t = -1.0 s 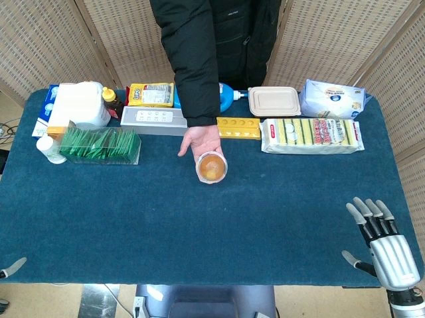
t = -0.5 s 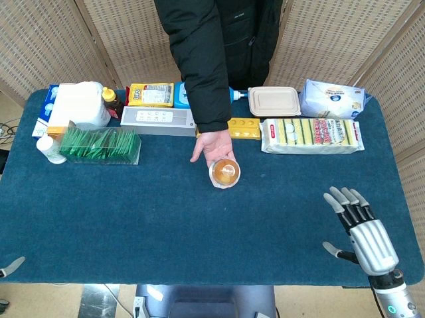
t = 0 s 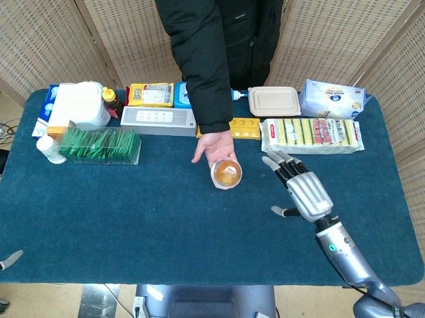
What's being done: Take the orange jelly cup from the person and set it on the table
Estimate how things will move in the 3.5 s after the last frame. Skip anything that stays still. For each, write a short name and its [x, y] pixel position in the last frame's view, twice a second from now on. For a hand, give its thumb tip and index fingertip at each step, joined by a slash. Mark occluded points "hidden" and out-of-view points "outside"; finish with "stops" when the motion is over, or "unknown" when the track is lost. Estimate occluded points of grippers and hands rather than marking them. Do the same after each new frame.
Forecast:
orange jelly cup: [226, 174] [228, 172] [230, 171] [232, 168] [242, 185] [220, 210] [215, 210] [212, 211]
person's hand: [193, 162]/[216, 184] [194, 160]/[218, 182] [194, 160]/[219, 181] [195, 160]/[221, 180] [201, 162]/[228, 177] [188, 160]/[222, 179] [184, 155]/[218, 176] [183, 153]/[217, 173]
right robot hand: [272, 207]/[263, 158] [244, 195]/[231, 153] [238, 188]/[228, 155] [239, 181]/[233, 154] [251, 197]/[242, 171] [229, 221]/[216, 197] [227, 216]/[210, 187] [251, 218]/[235, 184]

